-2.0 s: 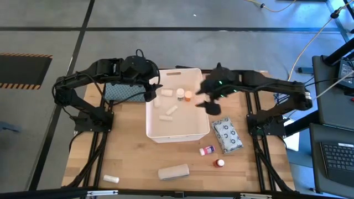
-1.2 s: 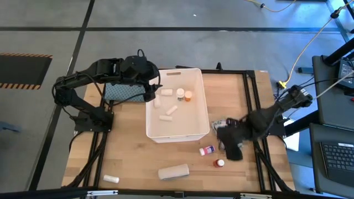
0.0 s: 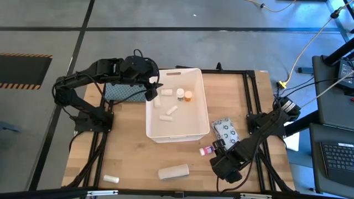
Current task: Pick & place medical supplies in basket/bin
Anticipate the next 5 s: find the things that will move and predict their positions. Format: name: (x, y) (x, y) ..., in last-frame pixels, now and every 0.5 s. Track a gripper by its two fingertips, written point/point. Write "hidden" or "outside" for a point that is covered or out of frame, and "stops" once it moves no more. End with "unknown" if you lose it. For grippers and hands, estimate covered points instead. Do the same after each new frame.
robot's right gripper: (222, 167)/(218, 158) (224, 167)/(220, 158) (223, 167)/(220, 159) (222, 166)/(221, 161) (222, 159)/(220, 153) (207, 112)/(207, 106) (191, 92)/(191, 88) (188, 101)/(188, 97) (186, 104)/(186, 100) (186, 104)/(186, 98) (187, 102)/(187, 94)

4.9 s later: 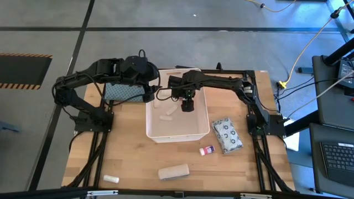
robot's right gripper: (187, 103)/(187, 95) (186, 105)/(187, 96) (206, 136)/(205, 124) (218, 156)/(218, 144) (213, 162)/(211, 152) (207, 162)/(206, 153) (207, 161)/(205, 149) (205, 162)/(202, 148) (204, 159)/(202, 148) (202, 156)/(200, 147) (203, 157)/(201, 150)

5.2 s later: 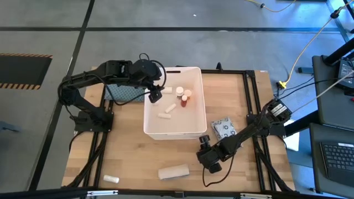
pink bottle with white cap: hidden hidden hidden (183, 153) (179, 153) (178, 150) (178, 150) (178, 150) (179, 152) (173, 148) (186, 122)
robot's left gripper: (160, 79)/(164, 88) (159, 80)/(163, 89) (158, 82)/(162, 91) (152, 82)/(155, 91) (149, 83)/(152, 92) stops
robot's right gripper: (202, 158)/(200, 152) (199, 161)/(198, 155) (184, 161)/(184, 153) (177, 156)/(178, 149) (174, 155)/(175, 149) (172, 152)/(174, 146) (172, 153)/(173, 147) (172, 153)/(174, 146) (172, 155)/(174, 148) (172, 151)/(173, 144) (186, 125)/(188, 117)

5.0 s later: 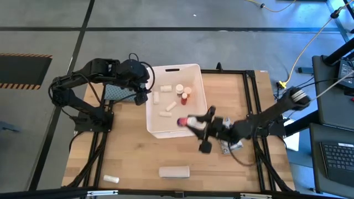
pink bottle with white cap: (186, 122) (180, 94) (174, 90) hidden hidden hidden hidden hidden hidden hidden hidden
robot's right gripper: (186, 125)/(188, 117) (178, 93)/(182, 86) (168, 90)/(172, 85) (168, 98)/(172, 94) (174, 102)/(177, 97) (172, 107)/(175, 103) (172, 108)/(175, 103) (168, 106)/(171, 101) (165, 105)/(168, 101) (166, 108)/(170, 101) (165, 110)/(169, 102)

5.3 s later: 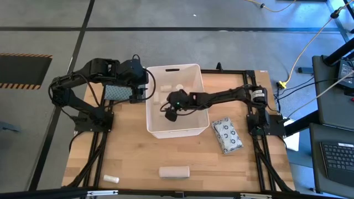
small white gauze roll: (111, 179) (111, 179) (111, 179) (111, 179) hidden (111, 179) (111, 179) (109, 181) (113, 177) (136, 145) (152, 100)
robot's left gripper: (146, 78)/(147, 88) (147, 79)/(148, 89) (158, 99)/(157, 110) (153, 132)/(153, 143) (122, 167)/(121, 178) (115, 176)/(115, 186) (112, 176)/(112, 186) (112, 177)/(111, 185) (113, 175)/(113, 178) (136, 148)/(137, 151) (159, 95)/(160, 98)
robot's right gripper: (165, 109)/(169, 101) (167, 104)/(171, 96) (197, 106)/(201, 97) (218, 118)/(221, 109) (219, 118)/(222, 109) (218, 118)/(221, 109) (218, 118)/(220, 109) (218, 118)/(220, 109) (218, 118)/(221, 109) (218, 118)/(221, 109) (216, 110)/(220, 102)

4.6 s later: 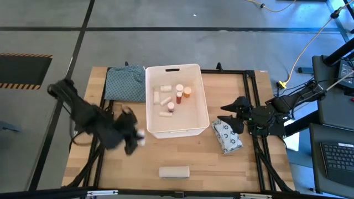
small white gauze roll: (141, 138) (152, 100) hidden hidden hidden (167, 103) hidden hidden (168, 103) stops
robot's left gripper: (143, 136)/(144, 139) (164, 94)/(164, 97) (169, 84)/(170, 87) (163, 87)/(163, 89) (164, 88)/(164, 93) (163, 80)/(163, 86) (192, 92)/(192, 98) (213, 127)/(213, 127) (213, 145)/(213, 145) (203, 153)/(203, 153) (191, 159)/(191, 159)
robot's right gripper: (218, 117)/(221, 109) (216, 108)/(221, 100) (216, 101)/(221, 95) (217, 96)/(223, 91) (217, 96)/(224, 91) (219, 100)/(226, 96) (227, 110)/(234, 108) (234, 123)/(241, 119) (236, 131)/(241, 126) (231, 134)/(235, 131) (227, 137)/(229, 136)

